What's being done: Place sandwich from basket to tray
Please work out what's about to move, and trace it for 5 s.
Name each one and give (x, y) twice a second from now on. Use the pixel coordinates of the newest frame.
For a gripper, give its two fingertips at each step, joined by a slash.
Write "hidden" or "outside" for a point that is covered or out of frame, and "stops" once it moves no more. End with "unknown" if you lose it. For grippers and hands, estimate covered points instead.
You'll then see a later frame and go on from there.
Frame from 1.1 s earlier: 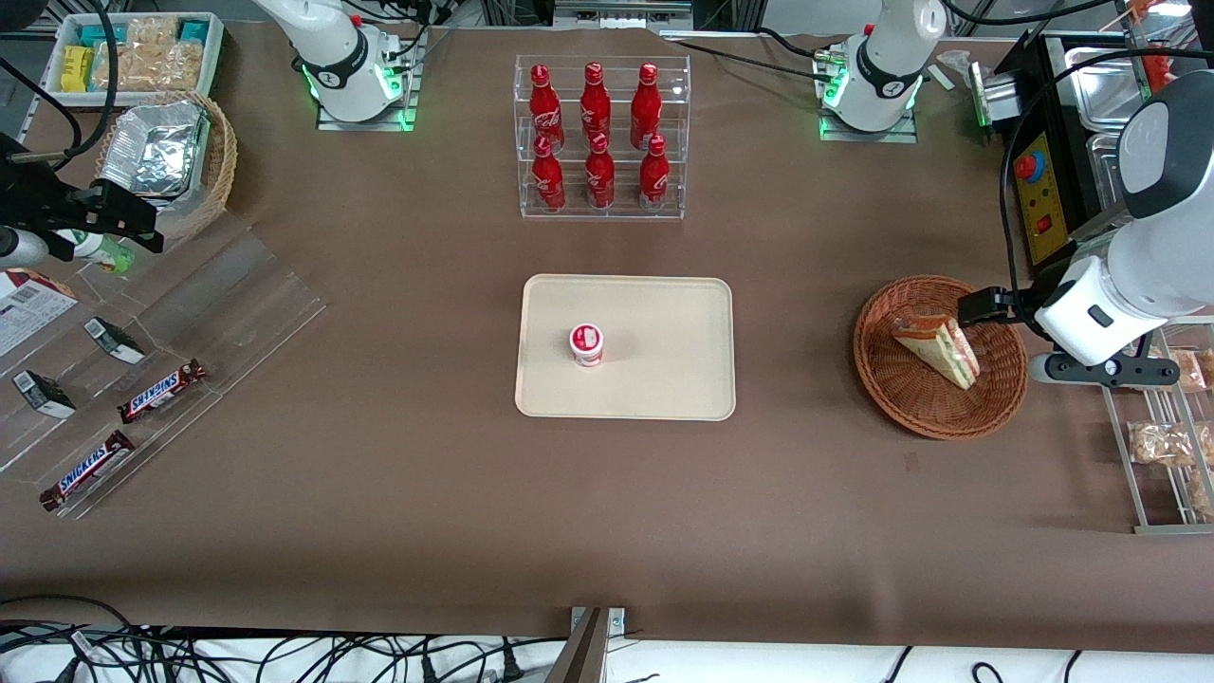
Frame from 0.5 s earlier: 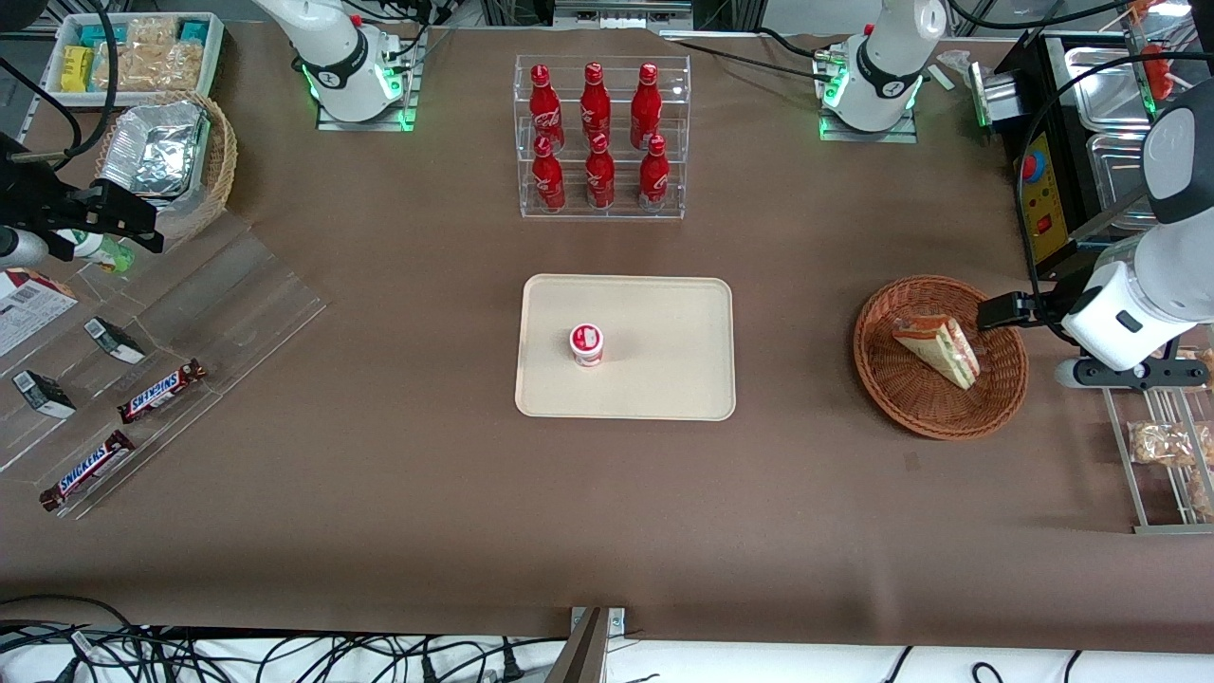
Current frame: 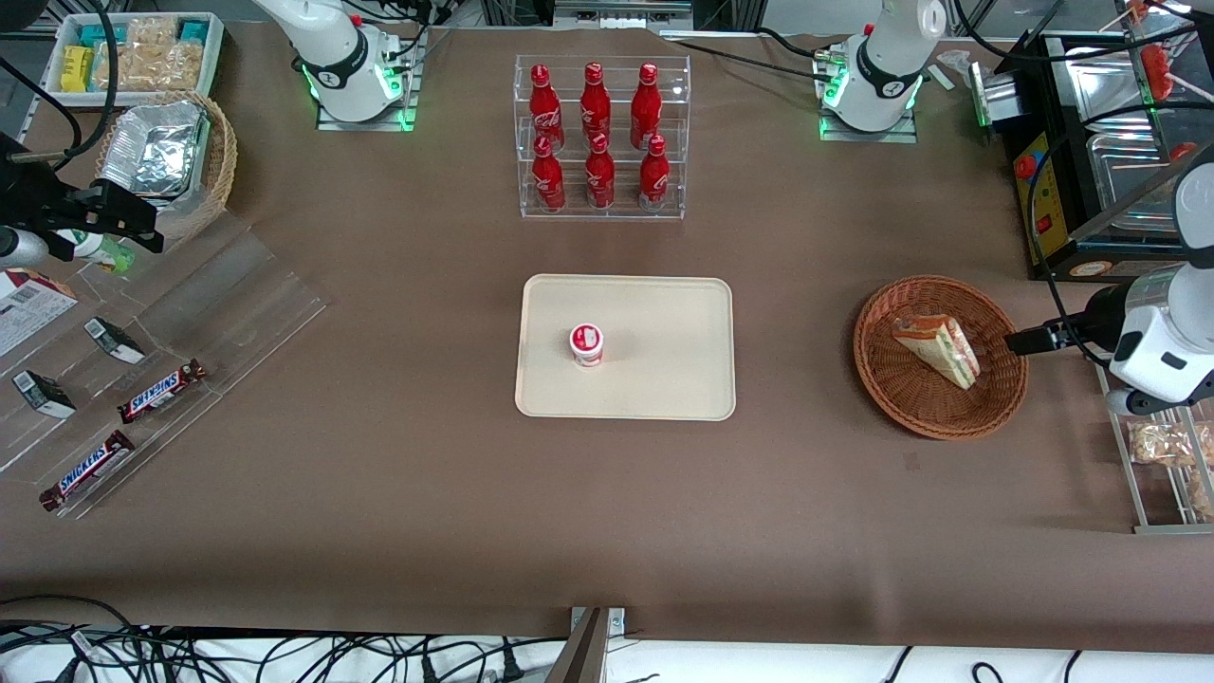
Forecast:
wrapped triangular sandwich: (941, 349) (941, 349) (941, 349) (941, 349) (941, 349) (941, 349) (941, 349) (941, 349) (954, 347) (930, 338) (869, 334)
gripper: (1011, 341)/(1073, 323) (977, 366)/(1022, 331) (951, 366)/(987, 327) (937, 359)/(971, 321) (932, 356)/(965, 319) (921, 353)/(954, 316) (920, 351)/(952, 314) (927, 343)/(944, 324) (937, 339)/(952, 324) (928, 325)/(950, 311) (849, 301)/(874, 292)

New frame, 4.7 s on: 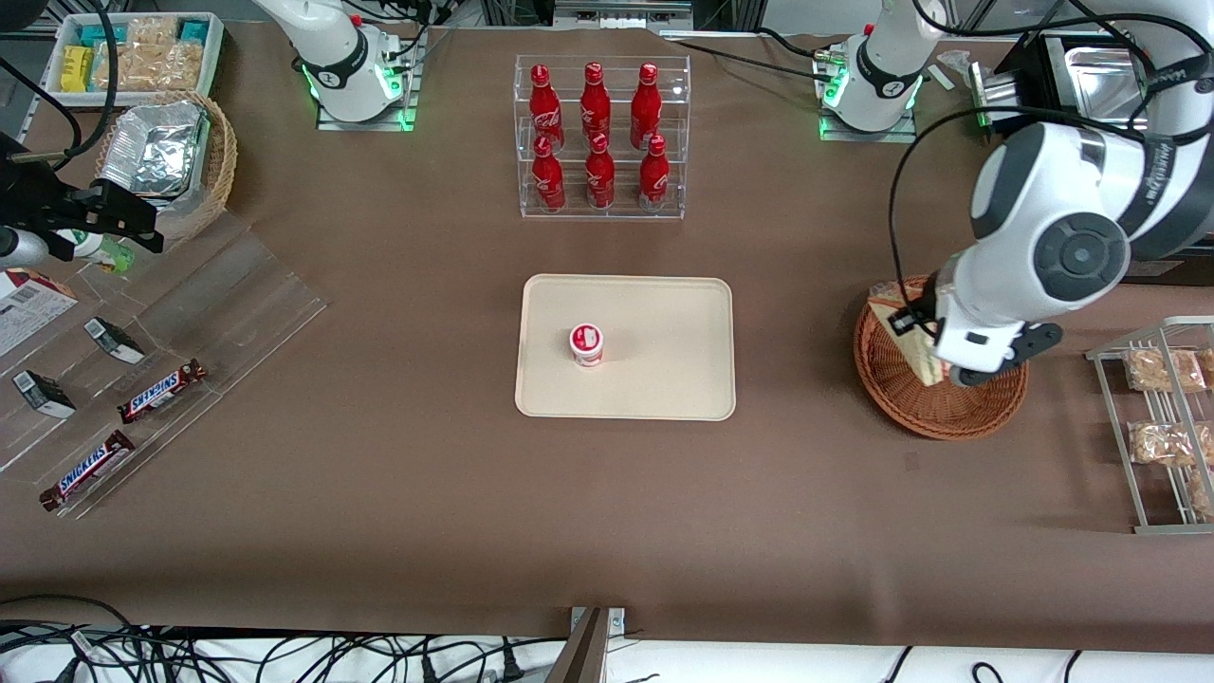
wrapped triangular sandwich: (912, 334) (847, 334) (781, 334) (716, 334) (688, 332) (676, 339) stops
gripper: (899, 316)/(922, 304) (827, 295)/(852, 287) (745, 297)/(769, 292) (699, 306)/(722, 302) (673, 305)/(695, 302) (662, 316)/(683, 313) (662, 322)/(684, 319) (659, 321)/(684, 318) (648, 327)/(697, 320) (691, 344)/(746, 330) (766, 343)/(827, 331)

